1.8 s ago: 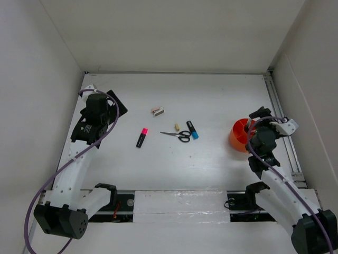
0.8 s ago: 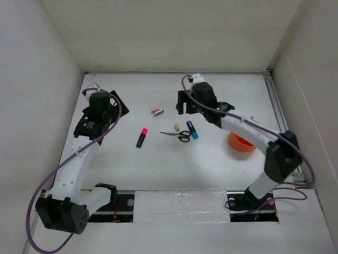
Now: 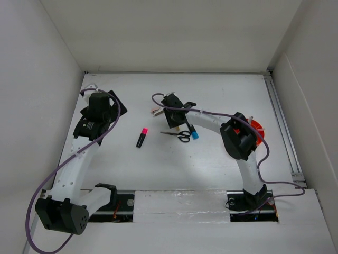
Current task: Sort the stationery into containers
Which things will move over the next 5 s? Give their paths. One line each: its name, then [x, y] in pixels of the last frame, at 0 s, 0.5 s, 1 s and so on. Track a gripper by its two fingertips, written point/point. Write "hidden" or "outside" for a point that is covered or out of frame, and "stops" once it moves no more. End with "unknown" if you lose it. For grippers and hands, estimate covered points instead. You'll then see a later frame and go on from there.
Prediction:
small tan eraser: [177, 127] [177, 127] [177, 127] hidden hidden hidden [266, 115] [269, 112] [261, 110] [259, 113] [258, 117]
robot's right gripper: [172, 125]/[179, 122] [174, 125]/[178, 124] [176, 126]/[178, 125] [224, 81]/[226, 81] [261, 93]/[263, 95] [265, 98]/[267, 100] [270, 113]/[271, 116] [273, 111]/[273, 113] [267, 104]/[268, 106] [259, 109]/[260, 110] [261, 115]/[262, 116]

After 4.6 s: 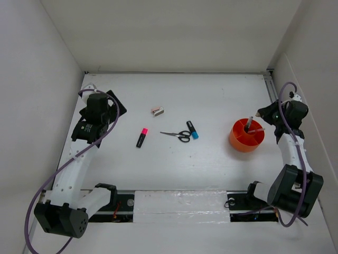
small tan eraser: [258, 114] [258, 117] [257, 121] [257, 123] hidden hidden hidden hidden hidden hidden hidden
robot's left gripper: [103, 118]/[121, 106] [104, 118]/[121, 106] [104, 118]/[121, 106] [104, 118]/[121, 106] [104, 118]/[121, 106] [104, 118]/[121, 106] [104, 118]/[122, 106] [103, 118]/[121, 106] [102, 118]/[120, 106] [127, 117]/[144, 108] [150, 106]/[165, 100]
robot's right gripper: [259, 110]/[261, 111] [261, 116]/[263, 117] [258, 118]/[260, 119] [257, 120]/[259, 121] [258, 120]/[259, 121] [256, 119]/[260, 122] [254, 118]/[262, 123] [250, 91]/[266, 100] [199, 102]/[216, 100] [193, 123]/[211, 117] [214, 134]/[231, 128]

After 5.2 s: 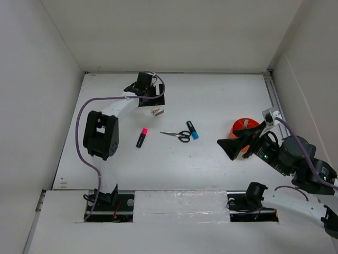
pink mini stapler: [157, 111] [157, 111] [157, 111] [157, 111] [157, 111] [160, 110] hidden hidden [169, 119] hidden hidden
robot's left gripper: [148, 105]/[164, 103] [145, 108]/[161, 113] [149, 109]/[163, 115] [152, 108]/[164, 115] [156, 111]/[161, 113] [159, 110]/[163, 111] [193, 109]/[197, 112] [198, 136]/[202, 141] [167, 119]/[173, 123] [167, 134]/[173, 138] [167, 135]/[172, 138]
robot's right gripper: [217, 139]/[232, 130] [218, 147]/[232, 137] [221, 150]/[234, 139] [216, 150]/[230, 138] [218, 150]/[231, 139] [219, 149]/[233, 138] [238, 131]/[254, 129] [240, 124]/[252, 125] [202, 110]/[214, 108] [181, 123]/[186, 117] [177, 130]/[184, 124]

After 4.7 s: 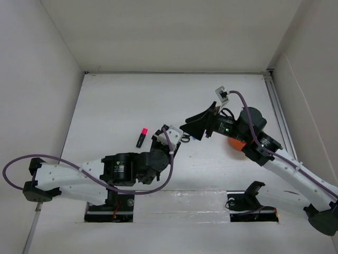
pink mini stapler: hidden hidden hidden hidden hidden hidden hidden [176, 134] [212, 129] [259, 122] hidden
robot's left gripper: [170, 136]/[176, 140] [165, 133]/[171, 136] [172, 138]/[178, 142] [171, 139]/[177, 143] [173, 139]/[179, 143] [173, 139]/[179, 143] [171, 139]/[176, 143] [164, 134]/[183, 149] [153, 133]/[176, 144] [125, 139]/[145, 141] [143, 145]/[166, 151]
robot's right gripper: [180, 126]/[185, 120] [175, 133]/[181, 127] [183, 126]/[188, 122] [172, 132]/[176, 129] [175, 135]/[179, 130] [176, 142]/[179, 138] [174, 140]/[176, 138] [173, 137]/[175, 135] [203, 119]/[208, 119] [262, 117]/[266, 121] [273, 125]/[276, 131]

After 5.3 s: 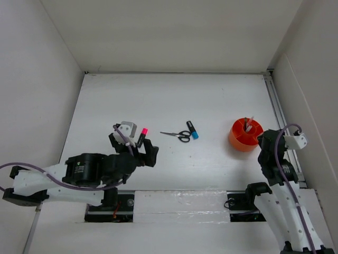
pink mini stapler: hidden [261, 133] [263, 132] hidden hidden hidden hidden hidden hidden [255, 139] [255, 139]
clear pink pen: [250, 124] [256, 130] [256, 129] [254, 124] [254, 125] [255, 126] [255, 126] stops
robot's right gripper: [266, 133]/[270, 138] [269, 127]/[273, 133] [271, 127]/[275, 132] [262, 123]/[267, 127] [265, 127]/[269, 131] [265, 128]/[269, 132] [265, 128]/[269, 133] [263, 129]/[267, 134] [261, 130]/[266, 134] [261, 129]/[266, 135] [259, 126]/[269, 136]

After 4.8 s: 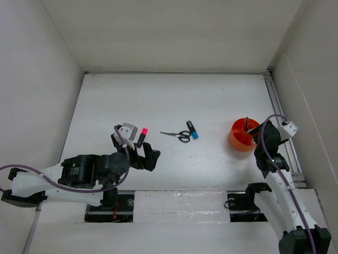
pink-capped black highlighter: [142, 138] [142, 138] [142, 138] [142, 138] [142, 138] [143, 137] [144, 137] hidden [175, 135] hidden hidden
robot's left gripper: [139, 144]/[160, 152] [137, 144]/[159, 150] [142, 152]/[163, 150] [132, 123]/[150, 113] [134, 138]/[151, 130] [139, 140]/[149, 136] [143, 138]/[146, 137] [153, 139]/[157, 139] [172, 141]/[176, 142] [178, 136]/[182, 137] [181, 137]/[185, 139]
robot's right gripper: [258, 127]/[268, 137] [257, 122]/[269, 133] [253, 99]/[269, 109] [218, 86]/[235, 90] [190, 111]/[205, 108] [201, 117]/[215, 111] [204, 119]/[217, 113] [207, 120]/[221, 116] [191, 123]/[201, 122] [181, 128]/[190, 128] [178, 129]/[179, 129]

